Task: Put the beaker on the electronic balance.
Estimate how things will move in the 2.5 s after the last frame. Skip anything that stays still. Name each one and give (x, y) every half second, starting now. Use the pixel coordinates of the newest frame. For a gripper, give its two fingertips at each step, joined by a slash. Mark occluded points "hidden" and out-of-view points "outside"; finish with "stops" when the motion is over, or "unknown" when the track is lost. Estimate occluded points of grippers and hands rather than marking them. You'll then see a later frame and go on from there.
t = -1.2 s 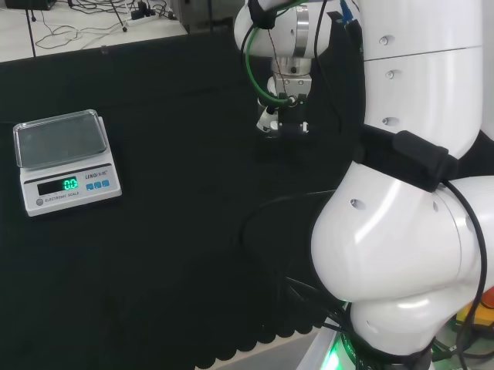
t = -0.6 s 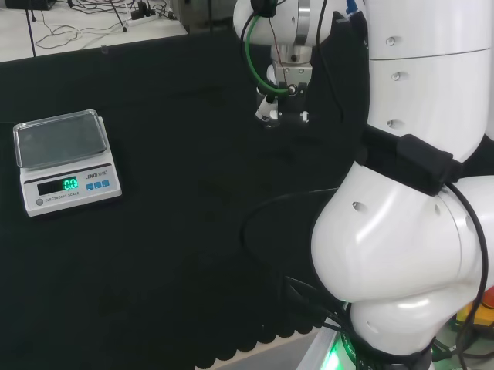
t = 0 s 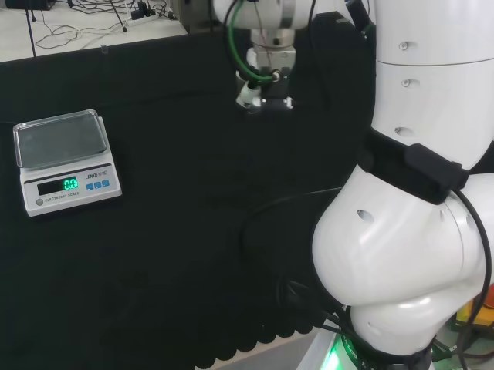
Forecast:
clear glass beaker: (249, 92) (208, 85) (148, 88) (97, 94) (80, 111) (63, 129)
robot gripper: (242, 105)/(250, 86) (201, 101)/(209, 81) (144, 106)/(150, 84) (95, 113)/(100, 90) (78, 130)/(82, 107) (60, 146)/(64, 123)

